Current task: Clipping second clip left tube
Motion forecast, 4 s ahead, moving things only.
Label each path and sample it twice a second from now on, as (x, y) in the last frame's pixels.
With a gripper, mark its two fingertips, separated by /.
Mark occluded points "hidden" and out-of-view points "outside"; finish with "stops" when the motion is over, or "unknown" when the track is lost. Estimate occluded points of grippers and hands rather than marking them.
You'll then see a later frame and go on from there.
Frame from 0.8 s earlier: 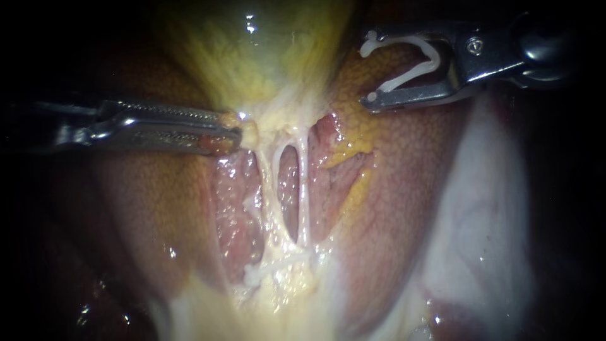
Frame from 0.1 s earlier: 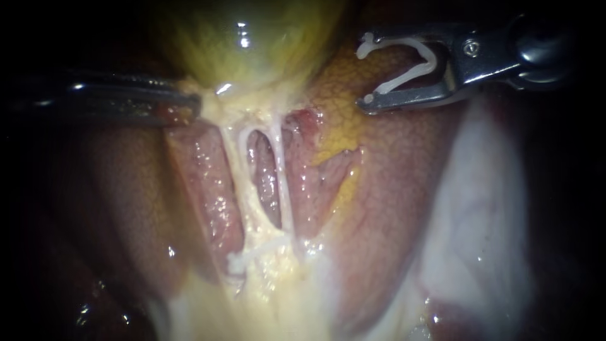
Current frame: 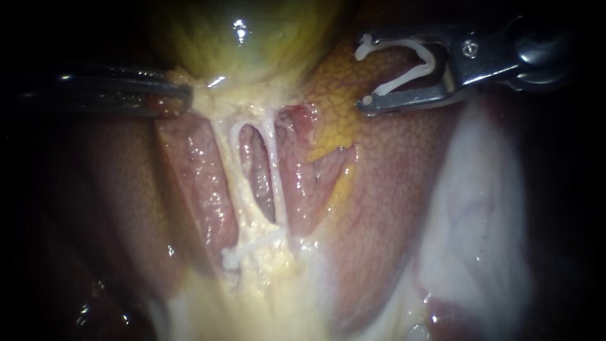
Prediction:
white surgical clip: (396, 69) (365, 121) (338, 157) (312, 192) (289, 213) (265, 225) (243, 244) (236, 248) (232, 245)
right gripper: (359, 38)/(359, 107) (326, 91)/(332, 165) (301, 130)/(309, 199) (277, 169)/(285, 233) (255, 191)/(263, 254) (230, 204)/(240, 268) (200, 228)/(220, 288) (194, 244)/(206, 283) (188, 251)/(192, 264)

